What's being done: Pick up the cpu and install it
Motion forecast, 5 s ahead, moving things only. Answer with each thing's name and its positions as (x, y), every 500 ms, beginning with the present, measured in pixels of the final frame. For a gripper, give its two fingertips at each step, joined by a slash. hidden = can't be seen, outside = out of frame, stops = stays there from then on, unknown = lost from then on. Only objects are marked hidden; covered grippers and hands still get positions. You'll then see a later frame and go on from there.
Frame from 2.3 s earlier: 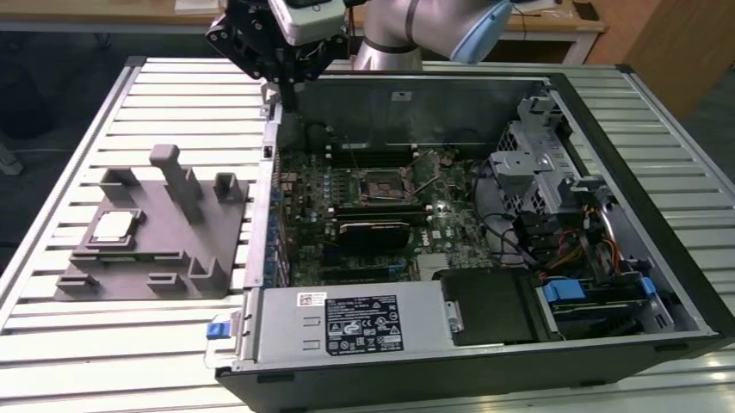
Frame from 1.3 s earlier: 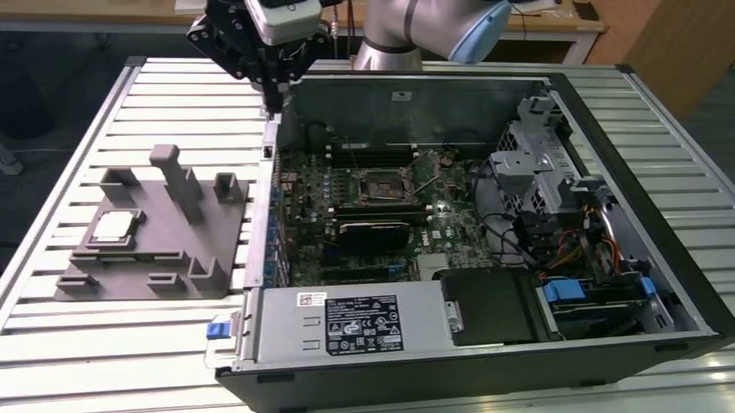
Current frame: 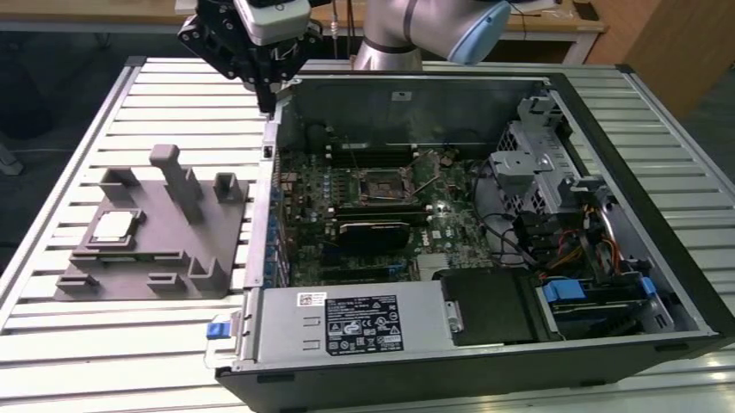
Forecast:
gripper: (273, 116)/(273, 116) (268, 116)/(268, 116) (266, 116)/(266, 116) (264, 116)/(264, 116) (261, 116)/(260, 116) (258, 116)/(257, 116) (255, 116)/(254, 116) (251, 116)/(250, 116) (247, 116)/(247, 116) (244, 116)/(244, 116) (240, 116)/(240, 116)

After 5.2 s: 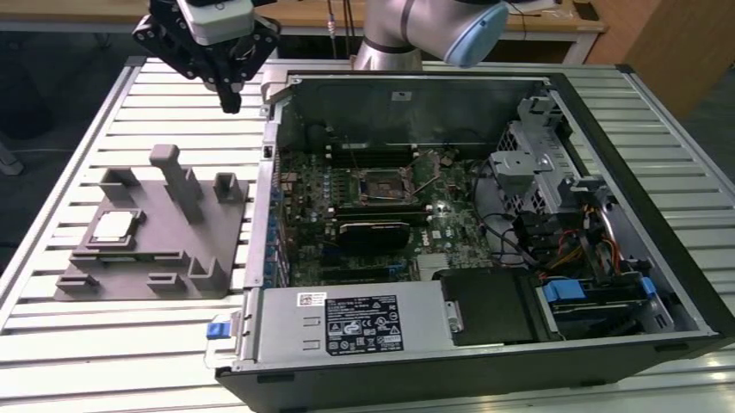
gripper: (239, 116)/(239, 116) (236, 116)/(235, 116) (233, 116)/(232, 116) (229, 116)/(229, 116) (226, 116)/(226, 116) (222, 116)/(222, 116) (218, 116)/(217, 116) (213, 116)/(212, 116) (207, 117)/(206, 117) (199, 117)/(199, 117) (190, 118)/(190, 118)

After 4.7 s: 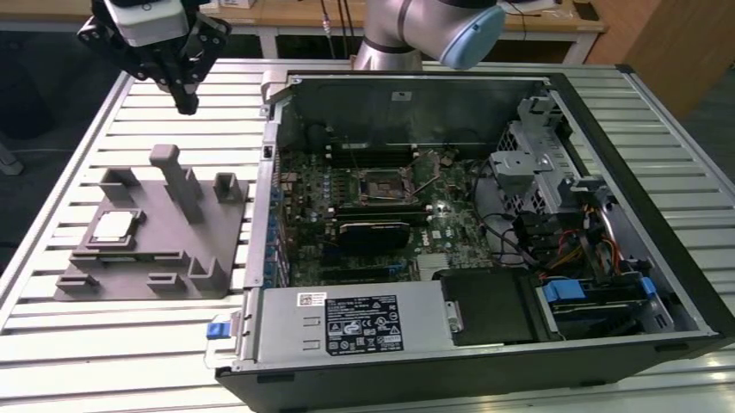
gripper: (197, 117)/(196, 117) (187, 119)/(187, 119) (180, 121)/(179, 121) (173, 123)/(172, 123) (167, 124)/(166, 124) (161, 126)/(161, 126) (155, 129)/(154, 129) (150, 131)/(150, 131) (146, 134)/(145, 134) (141, 136)/(140, 136) (136, 139)/(136, 139)

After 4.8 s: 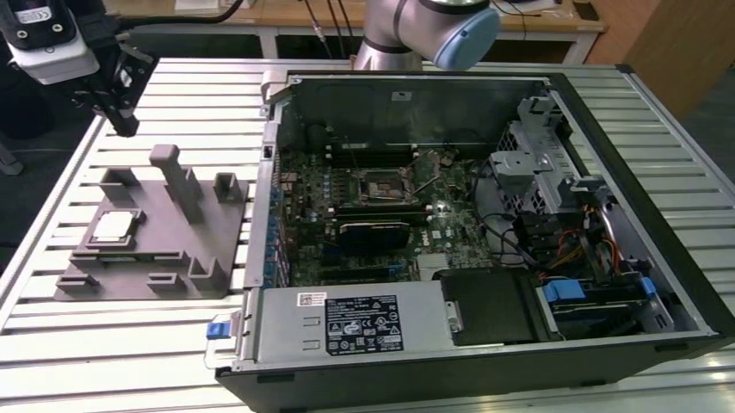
gripper: (138, 138)/(137, 138) (133, 140)/(133, 140) (129, 142)/(129, 142) (126, 143)/(125, 143) (122, 144)/(122, 144) (120, 147)/(119, 147) (117, 150)/(116, 150) (114, 154)/(113, 154) (112, 157)/(111, 157) (110, 160)/(109, 160) (108, 162)/(107, 162)

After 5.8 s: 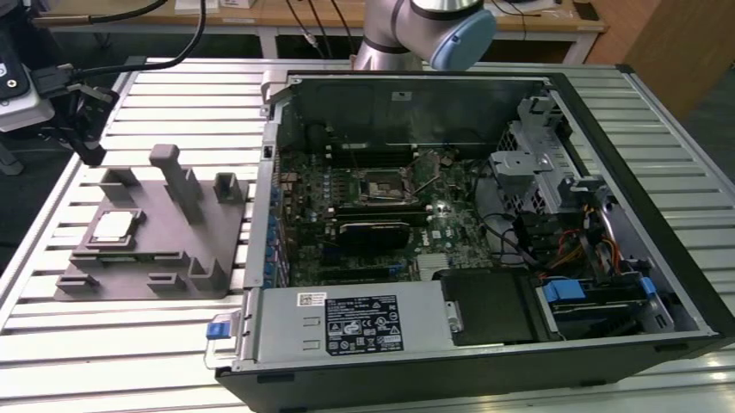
gripper: (104, 165)/(103, 165) (102, 168)/(102, 168) (101, 168)/(101, 168) (102, 169)/(101, 169) (103, 171)/(102, 171) (104, 173)/(104, 173) (106, 176)/(106, 176) (108, 179)/(107, 179) (109, 181)/(109, 181) (111, 184)/(110, 184) (113, 186)/(112, 186)

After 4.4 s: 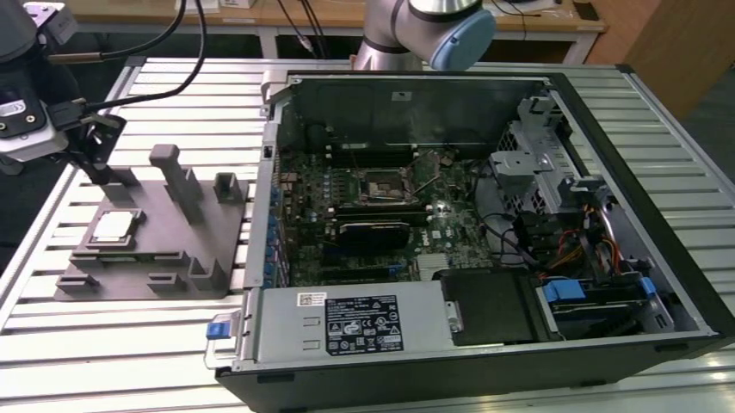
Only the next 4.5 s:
gripper: (111, 183)/(110, 183) (112, 186)/(112, 186) (114, 188)/(113, 188) (116, 191)/(115, 191) (118, 195)/(118, 195) (120, 198)/(119, 198) (121, 201)/(120, 201) (122, 203)/(121, 203) stops

